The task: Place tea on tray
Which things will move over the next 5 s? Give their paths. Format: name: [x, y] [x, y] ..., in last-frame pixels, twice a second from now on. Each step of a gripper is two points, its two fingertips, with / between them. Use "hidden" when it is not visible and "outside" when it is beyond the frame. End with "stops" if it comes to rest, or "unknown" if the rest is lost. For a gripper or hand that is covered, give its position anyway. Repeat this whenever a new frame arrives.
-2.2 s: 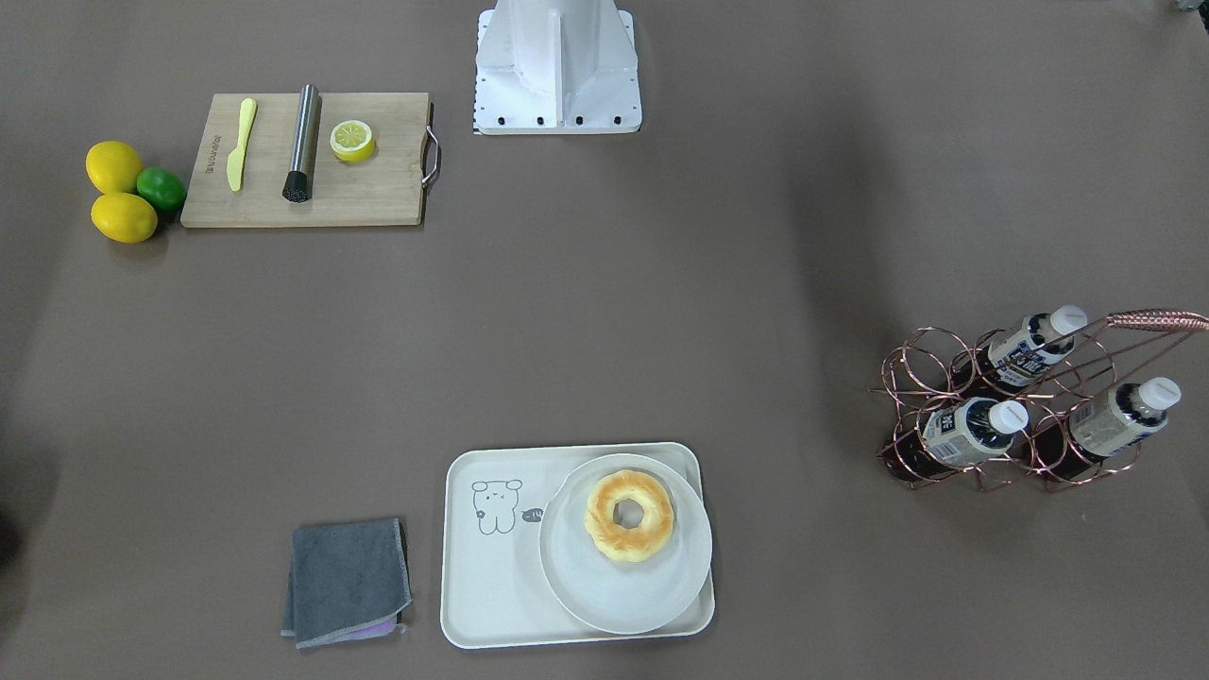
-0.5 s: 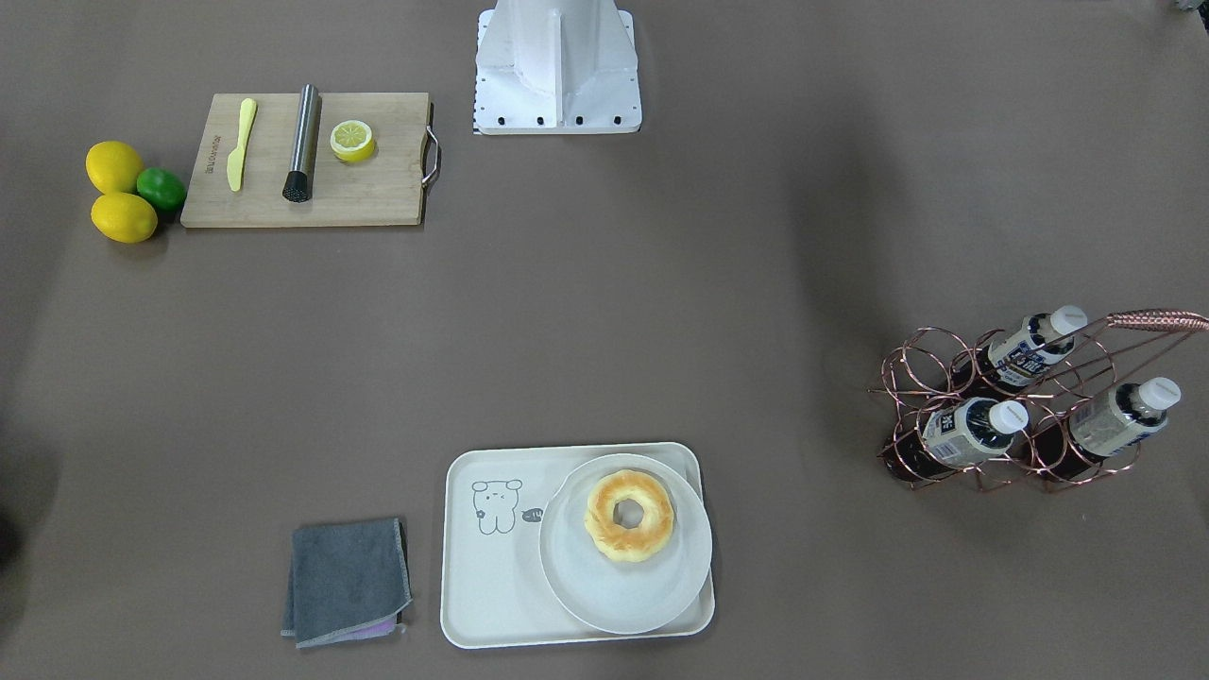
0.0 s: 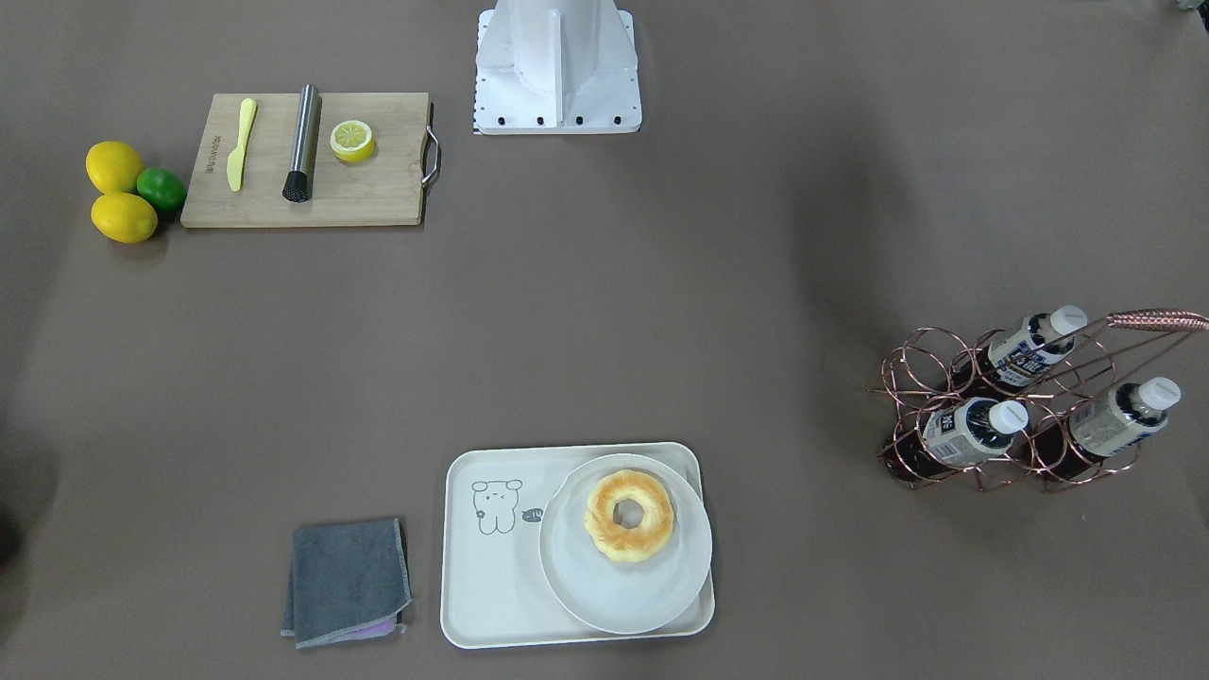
tea bottle with white cap: [1016, 357] [1016, 357] [1016, 357] [1016, 357] [1016, 357] [1016, 357] [1016, 357] [1016, 357] [1017, 356] [1023, 354] [1048, 327]
robot's left gripper: outside outside outside [1202, 247]/[1130, 229] [1105, 248]/[1033, 237] [1080, 287]/[1008, 277] [1072, 314]/[999, 303] [1075, 326]/[1007, 313] [1064, 327]/[1030, 321] [1066, 328]/[1039, 322] [1091, 316]/[1062, 311]

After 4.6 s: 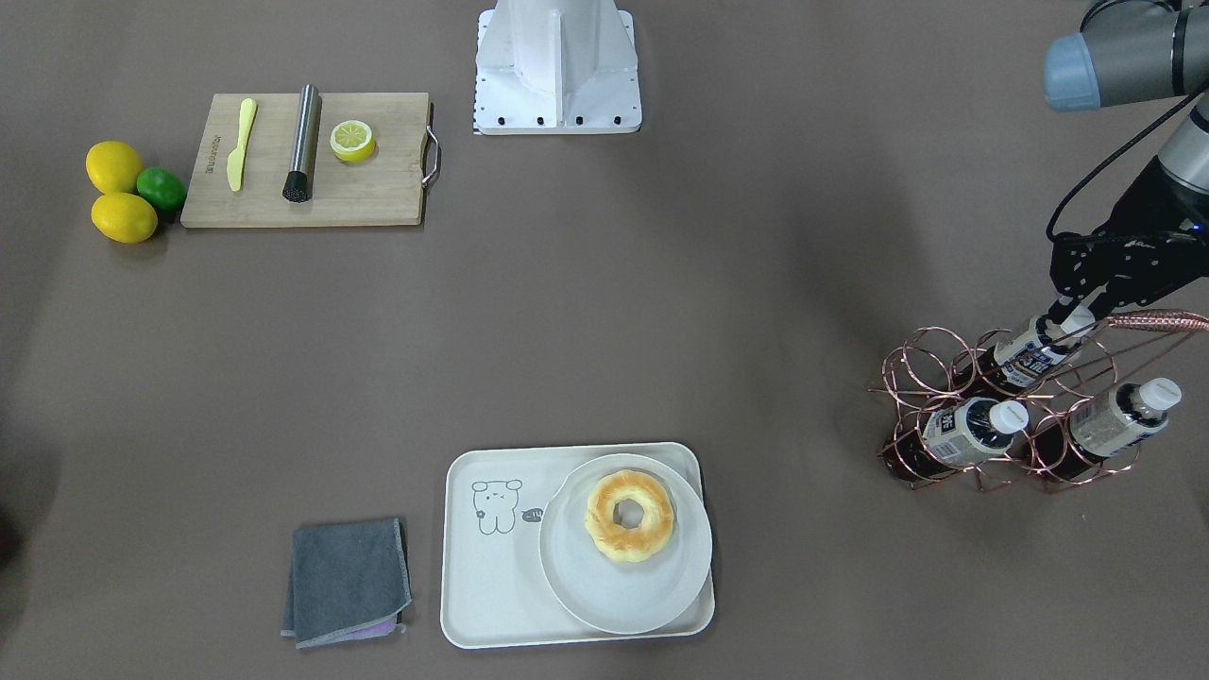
tea bottle with white cap: [1024, 353] [1052, 322] [1080, 291] [1059, 265] [928, 247] [798, 230] [679, 226] [591, 233] [570, 248] stops
robot's left gripper: [1068, 327]/[1041, 322] [1097, 312]/[1067, 307] [1151, 275]/[1118, 271] [1158, 190]/[1123, 186] [1043, 154]/[1012, 151] [856, 165]/[826, 164] [696, 171]/[667, 173] [600, 184]/[573, 186] [585, 195]/[560, 197] [599, 193]/[549, 197] [623, 176]/[545, 175]

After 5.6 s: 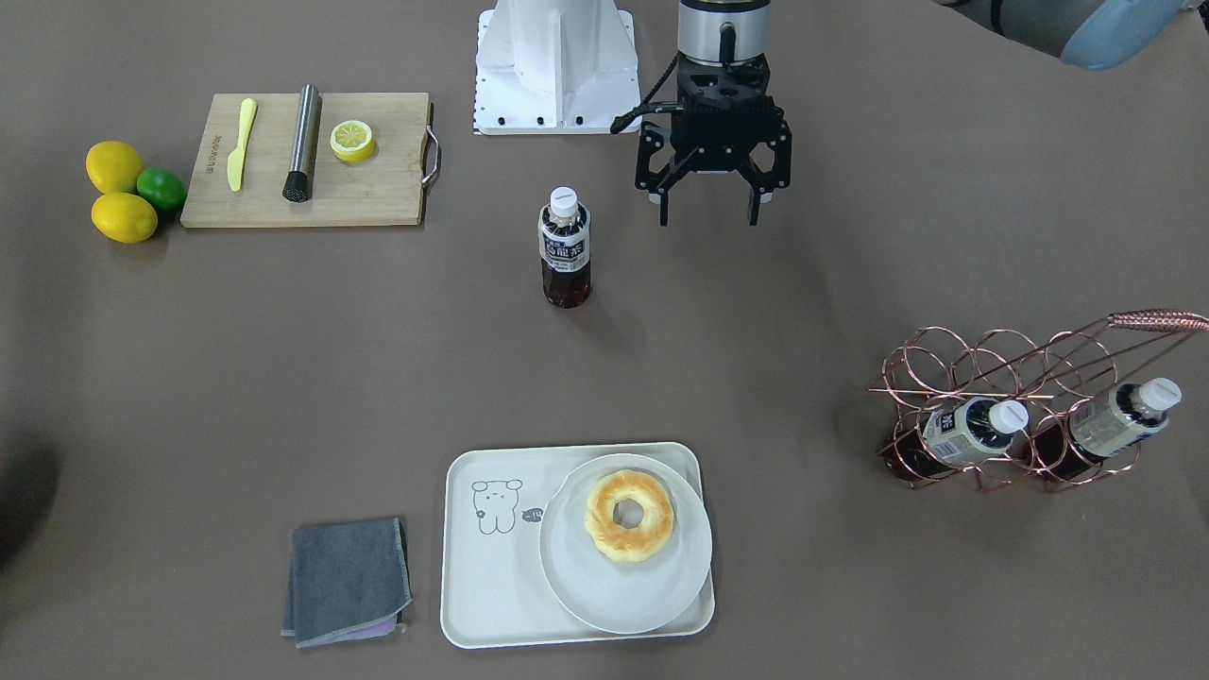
tea bottle with white cap: [565, 251] [565, 251] [565, 251] [565, 251] [565, 251] [565, 251] [565, 251] [565, 251] [564, 251] [563, 251] [543, 286]
robot's left gripper: [743, 223]/[664, 221] [827, 256]/[748, 260] [1004, 242]/[920, 245] outside/[1130, 216] outside outside outside outside stops
robot's right gripper: outside outside [98, 321]/[4, 337] [260, 265]/[162, 277] [405, 234]/[308, 240] [512, 202]/[422, 210] [565, 188]/[484, 193] [598, 197]/[521, 204] [600, 207]/[532, 214] [579, 215]/[540, 218] [569, 214]/[542, 215]

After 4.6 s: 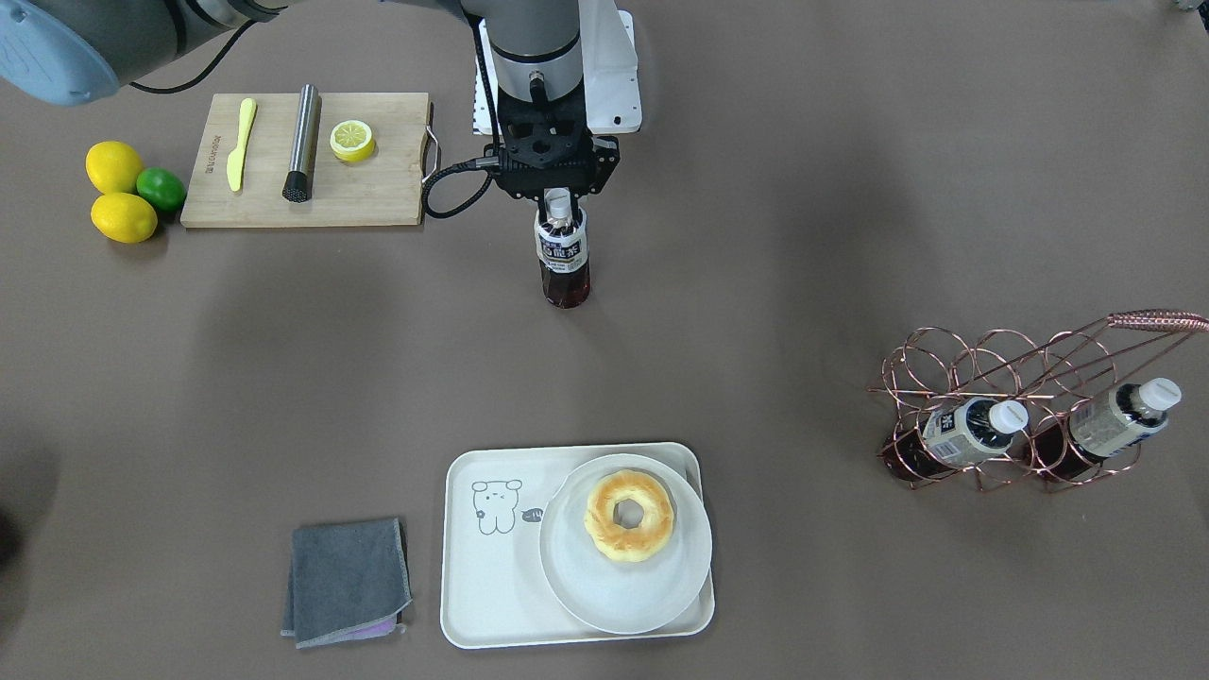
tea bottle with white cap: [563, 251] [540, 292] [518, 332] [500, 411] [478, 488] [465, 520] [474, 525] stops
robot's right gripper: [574, 217]/[544, 219] [568, 214]/[540, 214] [522, 264]/[491, 263] [515, 382]/[481, 379] [465, 482]/[430, 479] [456, 513]/[422, 511] [480, 515]/[447, 514] [491, 512]/[458, 511] [484, 514]/[452, 514] [508, 506]/[434, 506] [510, 425]/[408, 424]

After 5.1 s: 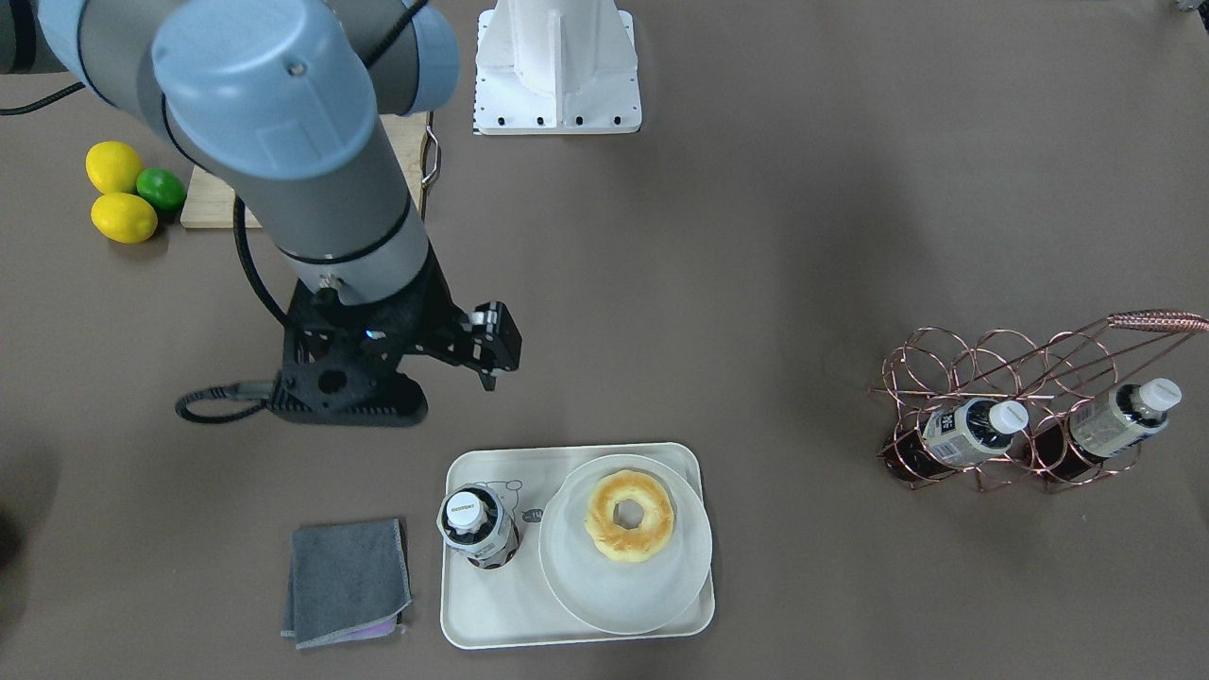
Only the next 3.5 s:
robot's right gripper: [491, 388]/[389, 386] [334, 310]/[231, 299] [11, 342]/outside outside outside outside outside outside

